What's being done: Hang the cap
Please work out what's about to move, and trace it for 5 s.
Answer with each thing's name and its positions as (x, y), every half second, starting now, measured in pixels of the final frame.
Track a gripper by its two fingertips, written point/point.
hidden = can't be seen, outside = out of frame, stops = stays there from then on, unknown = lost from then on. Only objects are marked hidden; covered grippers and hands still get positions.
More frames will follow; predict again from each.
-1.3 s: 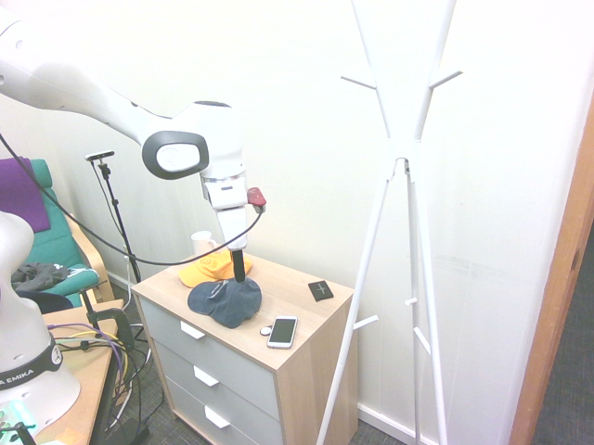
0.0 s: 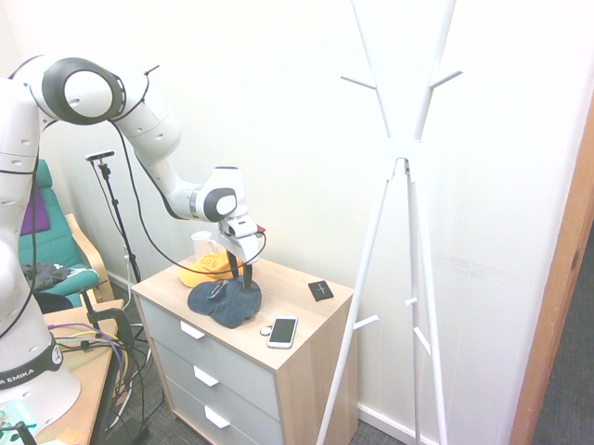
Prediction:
dark blue cap: (226, 301) (226, 302) (226, 302) (226, 302) (238, 301) (277, 268) (284, 206) (291, 108) (329, 65) (354, 105) (357, 116)
gripper: (247, 283)/(235, 274) (247, 286)/(235, 277) (245, 285)/(237, 279) (242, 285)/(238, 282) (247, 274)/(245, 274) (275, 230)/(273, 232) (278, 172)/(277, 175) (278, 66)/(278, 71) (316, 15)/(316, 20) (342, 70)/(341, 75) (341, 68)/(339, 81)

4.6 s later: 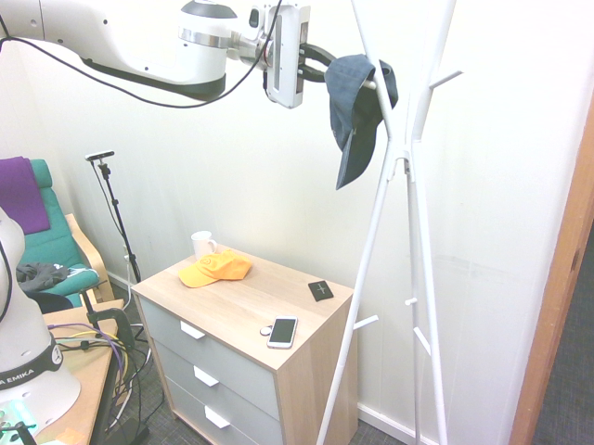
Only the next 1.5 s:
dark blue cap: (359, 113) (357, 117) (353, 125) (345, 138)
gripper: (341, 71)/(341, 76) (341, 65)/(339, 84) (341, 59)/(336, 92) (335, 76)/(325, 109)

